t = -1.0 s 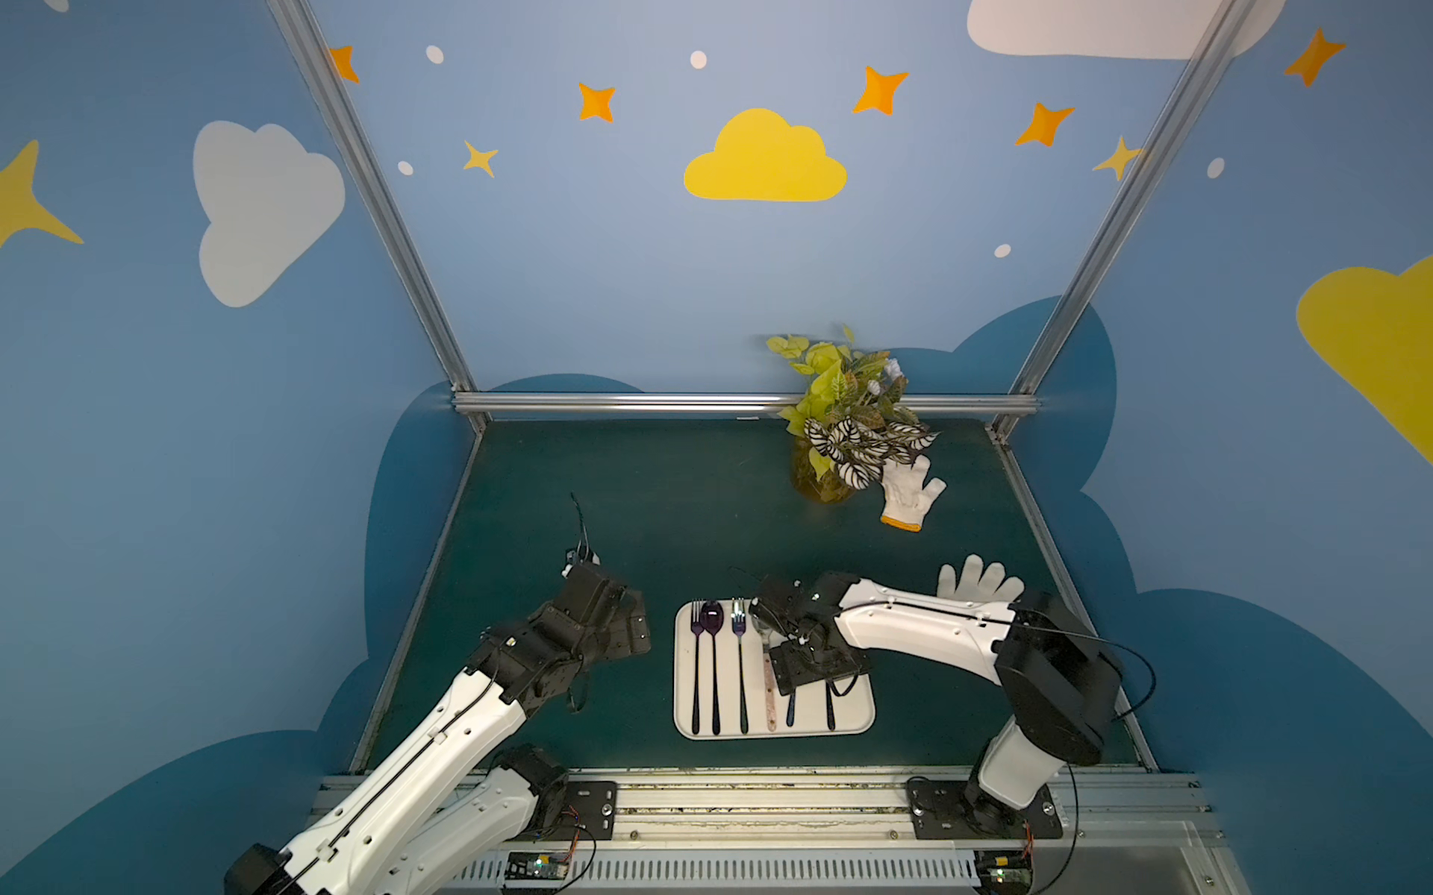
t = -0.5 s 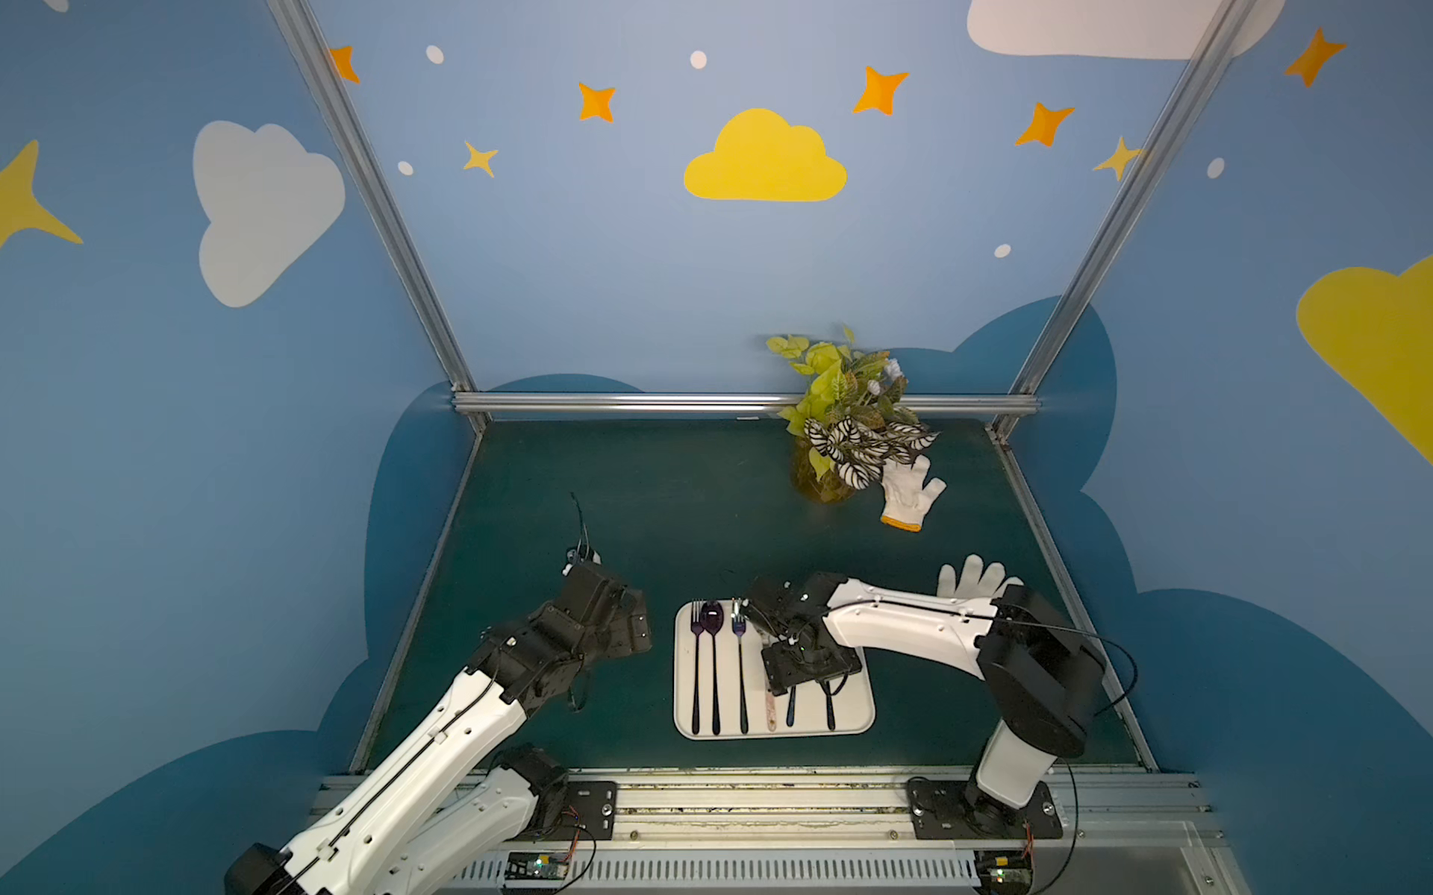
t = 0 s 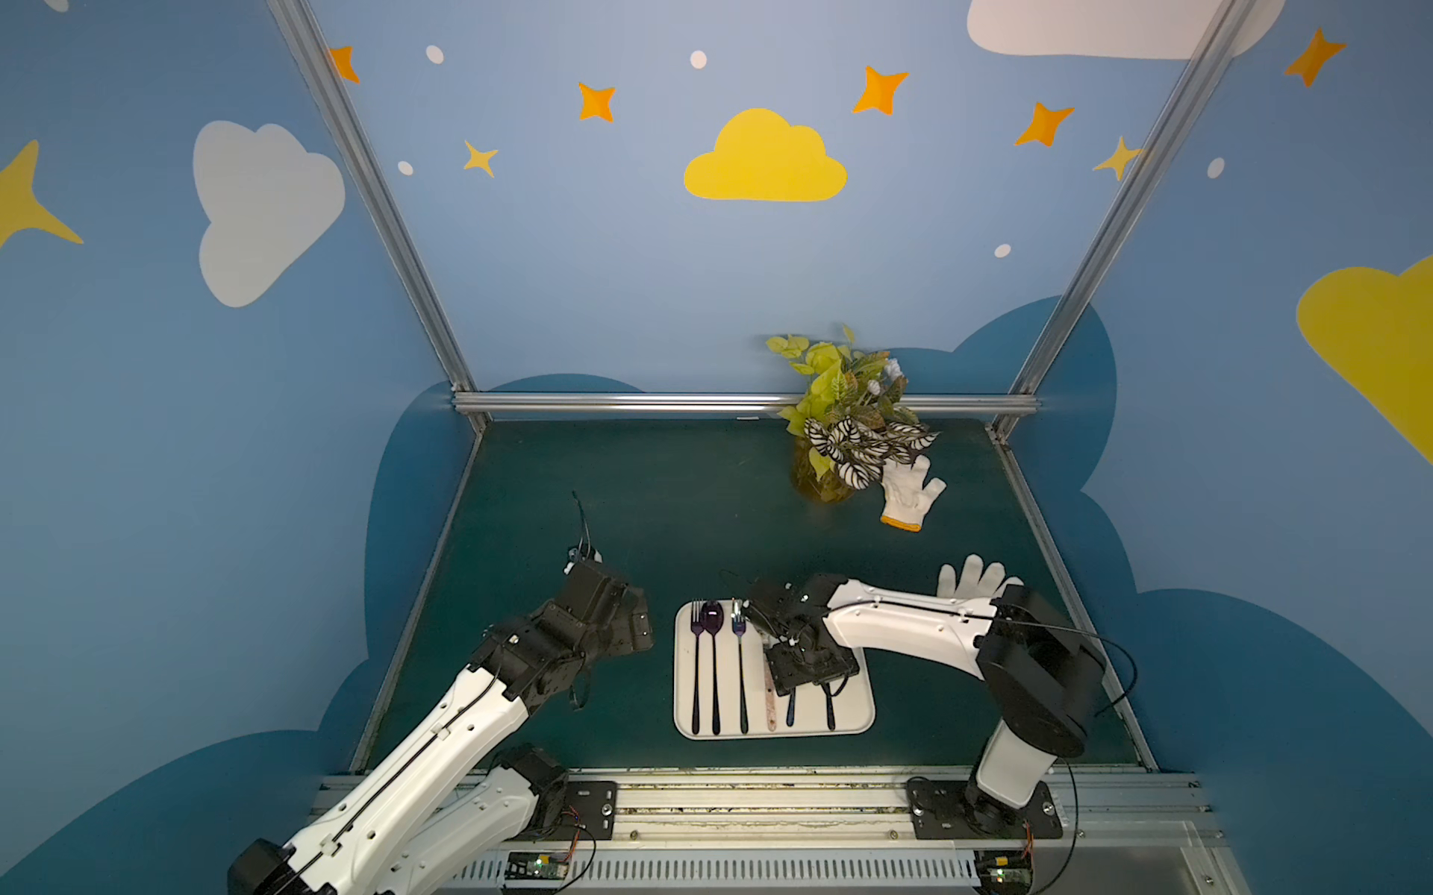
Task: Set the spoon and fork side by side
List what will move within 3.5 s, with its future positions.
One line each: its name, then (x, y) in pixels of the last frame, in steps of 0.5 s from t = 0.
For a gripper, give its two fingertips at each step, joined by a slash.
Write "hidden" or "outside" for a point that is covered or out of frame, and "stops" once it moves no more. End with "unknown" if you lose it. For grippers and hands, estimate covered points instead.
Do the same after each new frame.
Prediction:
left gripper: (629, 647)/(622, 629) (629, 647)/(622, 629) (629, 647)/(622, 629) (631, 645)/(624, 627) (639, 637)/(634, 615) (630, 591)/(629, 567) (631, 602)/(635, 571) (629, 587)/(632, 554)
right gripper: (781, 689)/(793, 687) (786, 691)/(797, 688) (791, 691)/(801, 689) (795, 691)/(804, 689) (795, 675)/(808, 673) (913, 605)/(921, 583) (934, 599)/(941, 572) (925, 581)/(930, 550)

